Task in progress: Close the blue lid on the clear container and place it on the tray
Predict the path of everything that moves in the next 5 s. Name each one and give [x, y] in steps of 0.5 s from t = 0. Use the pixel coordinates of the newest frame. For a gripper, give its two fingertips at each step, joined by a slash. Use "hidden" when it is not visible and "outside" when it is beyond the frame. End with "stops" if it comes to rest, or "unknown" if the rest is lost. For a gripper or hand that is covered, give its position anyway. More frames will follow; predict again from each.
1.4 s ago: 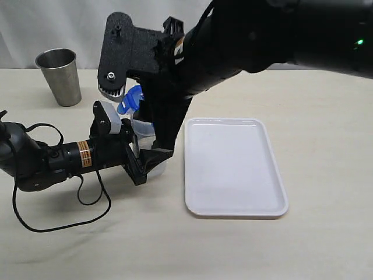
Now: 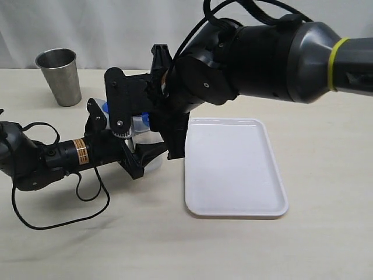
clear container with blue lid: [142, 131] [140, 127] [138, 126] [141, 130] [142, 129] [148, 129] [150, 130] [150, 130] stops
robot's left gripper: [153, 125]/[170, 147] [150, 124]/[168, 145] [148, 122]/[166, 142] [152, 125]/[169, 148] [153, 126]/[168, 150] [155, 127]/[166, 156] [153, 130]/[164, 160] stops
robot's right gripper: [154, 131]/[151, 110] [150, 130]/[147, 111] [147, 128]/[144, 109] [155, 123]/[158, 102] [147, 79]/[152, 74] [170, 105]/[172, 104] [180, 115]/[182, 113] [150, 52]/[173, 50] [132, 101]/[154, 94] [142, 102]/[163, 95] [137, 112]/[151, 104]

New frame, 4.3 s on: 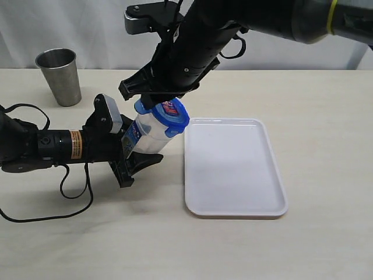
clear container with blue lid: [150, 130] [149, 129] [147, 129] [149, 130] [151, 132] [154, 143] [154, 152] [152, 157] [150, 162] [146, 163] [145, 165]
robot's left gripper: [151, 130]/[163, 159] [150, 131]/[162, 159] [148, 129]/[161, 156] [148, 127]/[160, 155] [150, 123]/[162, 155] [163, 127]/[164, 166] [164, 129]/[164, 168] [164, 139]/[161, 178] [164, 139]/[162, 179] [162, 138]/[160, 181] [161, 138]/[159, 184]
robot's right gripper: [142, 102]/[162, 94] [138, 111]/[156, 103] [135, 117]/[148, 107] [145, 118]/[155, 107] [147, 105]/[154, 93] [186, 117]/[189, 89] [176, 142]/[175, 114] [171, 153]/[170, 136] [168, 157]/[168, 142] [165, 165]/[164, 151] [165, 171]/[164, 157]

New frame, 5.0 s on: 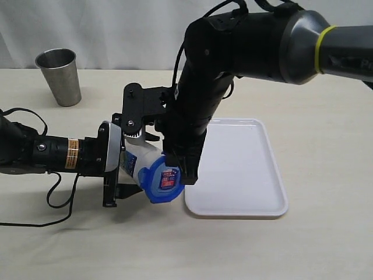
clear container with blue lid: [145, 165] [148, 132] [139, 116] [110, 102] [78, 93] [80, 83] [114, 88] [216, 111] [246, 107] [243, 123] [239, 133]
robot's left gripper: [161, 138]/[159, 184] [162, 119]/[171, 155] [143, 106]/[159, 132] [102, 96]/[124, 125] [63, 79]/[76, 116] [69, 49]/[53, 86] [112, 79]/[103, 117] [223, 101]/[234, 143] [253, 86]/[273, 115] [246, 116]/[264, 142] [244, 123]/[262, 147]
robot's right gripper: [165, 171]/[164, 157] [159, 116]/[164, 89] [218, 39]/[223, 32] [264, 34]/[267, 31] [275, 20]/[278, 18] [274, 27]/[277, 24] [275, 26]/[278, 23] [275, 26]/[278, 23] [278, 23]/[281, 21] stops

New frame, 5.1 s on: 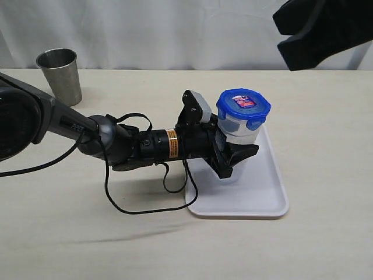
robot's left gripper: [241, 125]/[260, 149] [240, 127]/[258, 152] [236, 126]/[258, 156] [224, 123]/[249, 155] [220, 125]/[242, 160] [191, 116]/[213, 155] [152, 76]/[170, 99] [115, 32]/[117, 33] outside outside outside
robot's right gripper: [278, 24]/[281, 21] [278, 24]/[281, 22] [276, 42]/[279, 40] [276, 44]/[278, 41] [276, 44]/[278, 41] [277, 42]/[280, 40] [320, 12]/[323, 9] outside outside outside outside

